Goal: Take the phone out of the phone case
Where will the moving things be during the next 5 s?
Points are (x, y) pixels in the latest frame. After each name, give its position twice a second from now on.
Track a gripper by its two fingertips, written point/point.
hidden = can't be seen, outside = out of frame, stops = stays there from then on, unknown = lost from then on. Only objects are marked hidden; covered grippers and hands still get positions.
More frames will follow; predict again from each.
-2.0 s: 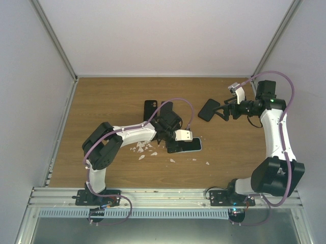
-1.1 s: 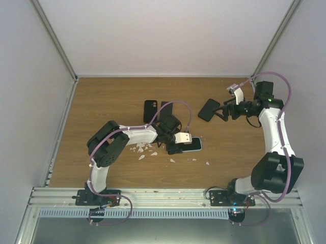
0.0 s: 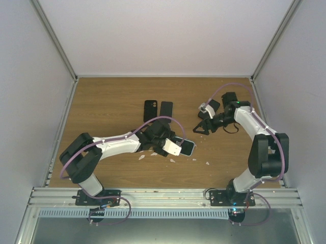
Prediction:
light blue phone case: (182, 146) (183, 149) (183, 148) (181, 135) (180, 100) (184, 79) (185, 80) (183, 82) (179, 88) (179, 97) (180, 98)
dark phone with teal edge: (182, 146) (183, 149) (183, 148) (181, 135) (180, 100) (184, 79) (185, 80) (183, 82) (179, 88) (179, 97) (180, 98)
robot's left gripper: (175, 136)/(170, 150) (177, 137)/(170, 150) (177, 138)/(169, 150) (175, 120)/(170, 139) (165, 93)/(171, 115) (166, 94)/(170, 101) (175, 95)/(177, 99) (182, 98)/(182, 99) (175, 105)/(176, 106) (173, 113)/(174, 114) (170, 109)/(171, 113)
robot's right gripper: (194, 131)/(199, 126) (181, 144)/(183, 140) (178, 145)/(178, 144) (176, 132)/(176, 131) (183, 95)/(183, 94) (187, 77)/(187, 77) (189, 77)/(189, 76) (187, 79)/(187, 78) (185, 83)/(186, 80) (180, 93)/(180, 92) (181, 93)/(180, 92)

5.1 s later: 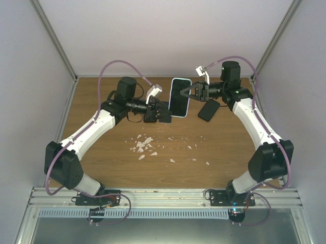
light blue phone case: (180, 98) (181, 97) (181, 97) (182, 96) (181, 97) (181, 97) (182, 97) (181, 98) (177, 101) (173, 105) (166, 105)
dark phone with teal edge: (180, 98) (181, 97) (181, 97) (182, 96) (181, 97) (181, 97) (181, 97) (180, 98) (177, 101) (173, 105) (166, 105)
robot's left gripper: (170, 110)/(171, 113) (167, 109)/(169, 113) (168, 110)/(169, 113) (168, 110)/(169, 111) (169, 109)/(169, 110) (170, 110)/(171, 110) (171, 107)/(172, 107) (172, 104)/(174, 105) (174, 101)/(174, 103) (169, 107)/(169, 108) (159, 104)/(160, 104)
robot's right gripper: (181, 92)/(181, 92) (182, 92)/(182, 92) (182, 92)/(182, 91) (182, 91)/(182, 91) (182, 91)/(182, 91) (181, 93)/(181, 93) (181, 94)/(181, 93) (180, 94)/(180, 93) (177, 99)/(176, 99) (172, 102)/(172, 102) (176, 100)/(174, 101)

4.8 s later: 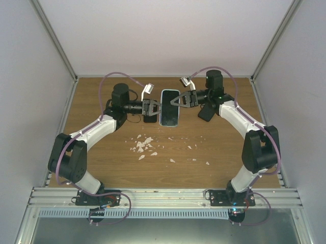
light blue phone case: (170, 108) (160, 100) (156, 96) (156, 96) (156, 95) (159, 96) (163, 97) (165, 98) (161, 95) (146, 92) (143, 95)
dark phone with teal edge: (170, 108) (160, 100) (156, 95) (156, 95) (156, 94) (159, 96) (163, 97) (165, 98) (169, 96) (183, 95) (186, 106)
robot's left gripper: (166, 108)/(166, 108) (156, 101)/(157, 101) (154, 97)/(154, 97) (154, 97)/(154, 97) (154, 96)/(154, 96) (157, 99)/(157, 98) (163, 101)/(163, 101) (163, 101)/(164, 101) (158, 98)/(159, 98) (144, 95)/(145, 94) (140, 98)/(141, 98)
robot's right gripper: (171, 103)/(171, 103) (178, 97)/(178, 98) (173, 108)/(172, 109) (170, 108)/(170, 110) (170, 109)/(169, 111) (169, 109)/(169, 111) (171, 109)/(171, 110) (172, 109)/(172, 109) (173, 109)/(173, 109) (185, 107)/(186, 107) (188, 115)/(189, 115)

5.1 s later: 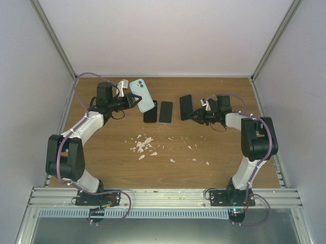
light blue phone case: (142, 96) (142, 97) (140, 98) (137, 98) (134, 99) (132, 100) (131, 102) (132, 105) (134, 108) stops
dark phone with teal edge: (186, 107) (184, 113) (179, 111) stops
robot's left gripper: (140, 98)/(141, 98) (140, 100)/(141, 99) (138, 101)/(139, 100) (134, 101)/(135, 100) (132, 102)/(133, 102) (129, 105)/(130, 105) (128, 102)/(129, 102) (131, 108)/(132, 108) (132, 110)/(133, 110) (133, 111)/(135, 111) (130, 110)/(142, 110)
robot's right gripper: (188, 116)/(188, 117) (185, 121)/(186, 122) (181, 119)/(181, 120) (178, 117)/(181, 121) (176, 114)/(184, 120) (174, 116)/(185, 119) (177, 116)/(189, 118) (183, 107)/(196, 107) (190, 108)/(203, 108) (195, 107)/(209, 108) (206, 106)/(223, 109)

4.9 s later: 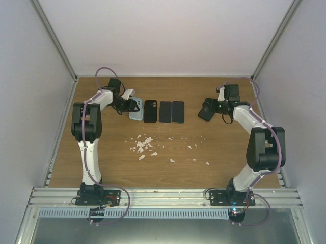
phone in black case: (209, 110) (209, 110) (208, 110) (204, 108) (201, 110) (202, 116) (198, 124) (190, 131) (186, 135) (185, 133) (183, 123)
robot's left gripper: (132, 111)/(139, 111) (127, 108)/(141, 109) (127, 106)/(140, 106) (126, 107)/(140, 107) (126, 105)/(140, 106) (127, 97)/(140, 99) (145, 98)/(156, 104) (167, 114)/(172, 119) (176, 126)/(176, 129) (176, 131)/(177, 133) (176, 125)/(176, 126)
robot's right gripper: (203, 105)/(219, 107) (208, 107)/(224, 113) (204, 107)/(219, 112) (194, 106)/(209, 105) (194, 113)/(206, 109) (197, 120)/(206, 114) (198, 133)/(205, 122) (192, 138)/(194, 123) (187, 143)/(185, 127) (186, 142)/(184, 126) (186, 137)/(185, 118)

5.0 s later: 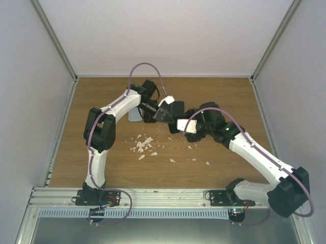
phone in black case: (183, 123) (174, 90) (169, 68) (170, 59) (172, 59) (175, 61) (179, 73) (182, 81) stops
robot's left gripper: (174, 122)/(174, 122) (162, 95)/(163, 96) (157, 72)/(157, 73) (158, 68)/(158, 69) (162, 70)/(161, 70) (162, 73)/(162, 74) (157, 82)/(158, 85) (166, 93)/(167, 97) (168, 93)/(168, 96) stops
robot's right gripper: (185, 133)/(186, 113) (184, 95)/(197, 75) (189, 74)/(199, 67) (184, 63)/(186, 64) (174, 61)/(175, 62) (178, 62)/(178, 62) (183, 77)/(183, 77) (185, 82)/(184, 81) stops

